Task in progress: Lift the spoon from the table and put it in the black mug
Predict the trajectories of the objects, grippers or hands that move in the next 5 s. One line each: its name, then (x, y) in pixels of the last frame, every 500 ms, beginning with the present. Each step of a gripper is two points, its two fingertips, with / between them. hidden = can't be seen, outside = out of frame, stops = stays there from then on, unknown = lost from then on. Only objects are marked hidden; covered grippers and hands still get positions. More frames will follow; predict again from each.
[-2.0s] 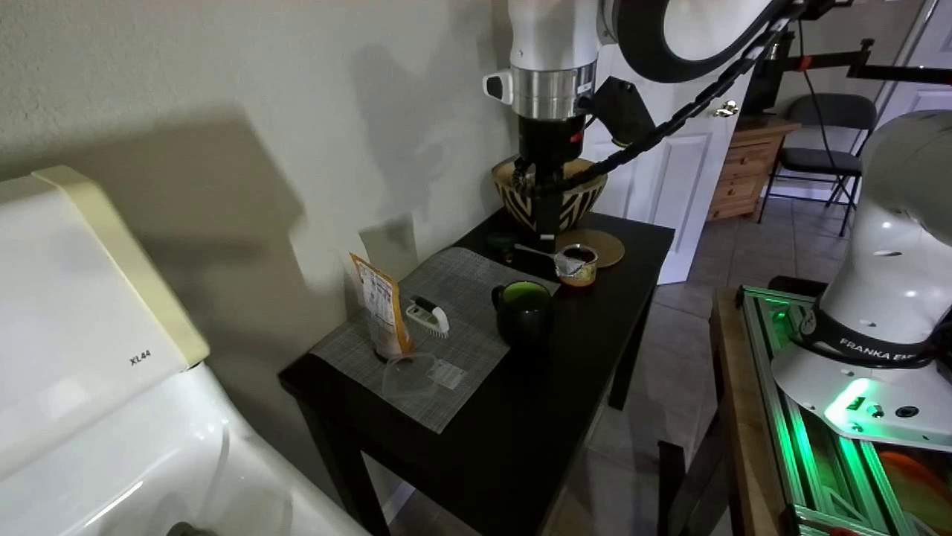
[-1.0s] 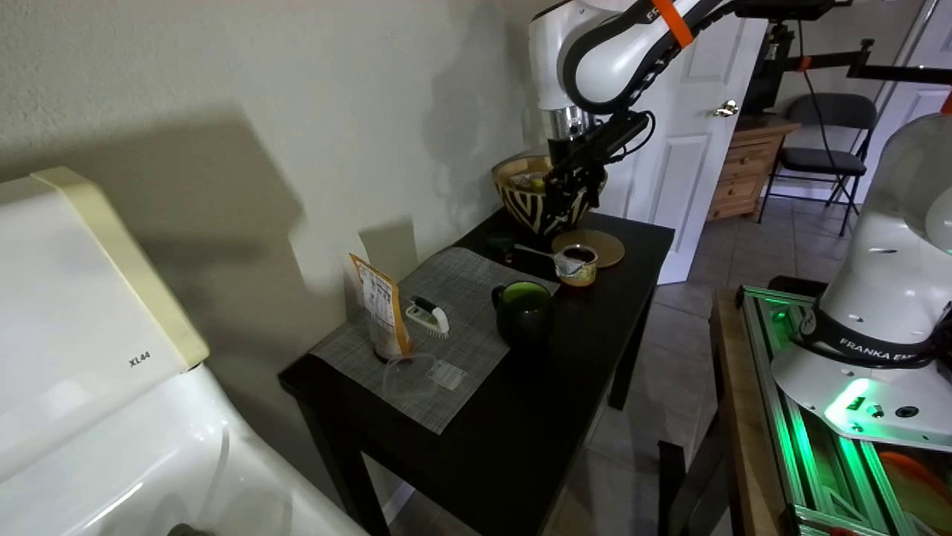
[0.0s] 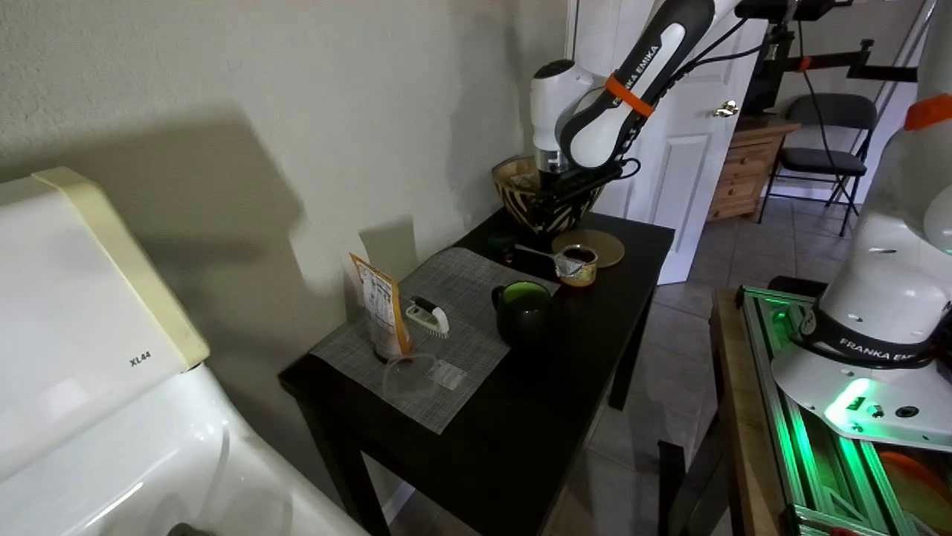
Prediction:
metal spoon: (547, 256) (547, 256) (547, 256) (547, 256) (547, 256) (547, 256) (546, 257) (544, 256) (530, 241) (509, 225) (498, 223)
gripper: (574, 218)/(544, 234) (578, 226)/(547, 241) (577, 234)/(545, 248) (572, 234)/(541, 247) (559, 245)/(536, 254) (553, 254)/(532, 262) (547, 258)/(535, 262) (541, 260)/(539, 261) (533, 241)/(531, 241) (510, 232)/(508, 233) (502, 232)/(500, 233)

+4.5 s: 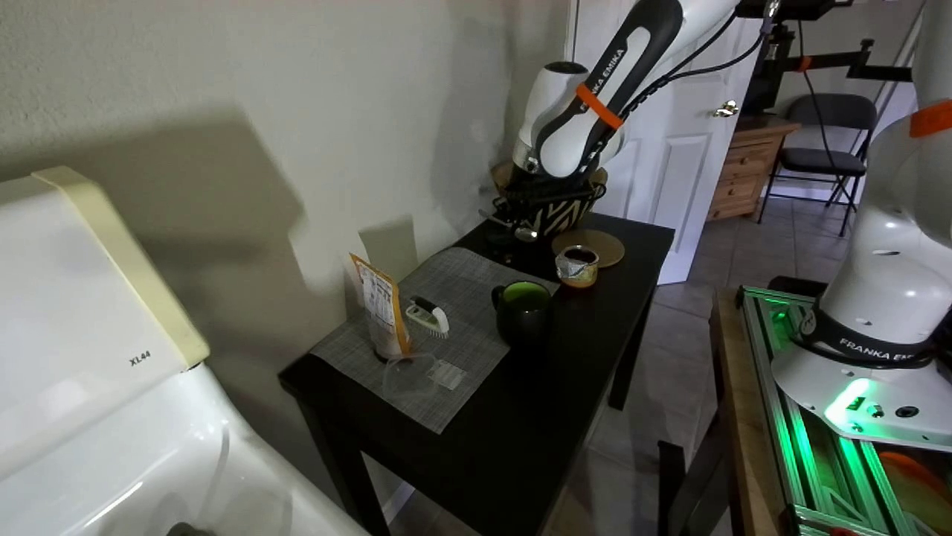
metal spoon: (510, 225) (499, 224) (489, 210) (493, 227) (502, 238) (502, 232) (484, 196) (489, 173) (513, 167) (520, 171) (504, 143)
gripper: (511, 232)/(509, 233) (502, 232)/(500, 233) (491, 219)/(489, 219) (490, 239)/(488, 240) (510, 265)/(508, 266) (509, 246)/(508, 248) (486, 201)/(485, 202) (491, 178)/(489, 178) (526, 189)/(524, 189) (530, 190)/(528, 191) (514, 164)/(512, 165)

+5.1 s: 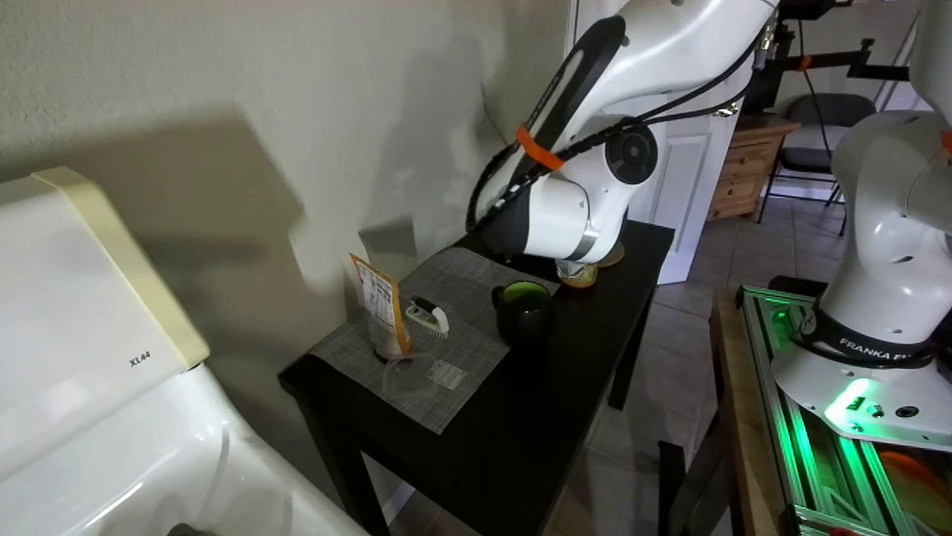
metal spoon: (501, 138) (482, 157) (478, 190) (482, 215) (492, 233) (502, 252) (503, 256) (503, 258) (501, 259) (500, 260) (503, 268)
gripper: (509, 157)/(506, 158) (483, 167)/(480, 168) (480, 210)/(477, 211) (483, 221)/(480, 222) (499, 244)/(496, 245) (508, 263)/(505, 265) (508, 266)/(505, 268) (507, 267)/(504, 269) (507, 269)/(505, 270) (503, 270)/(501, 271) (506, 277)/(503, 279)

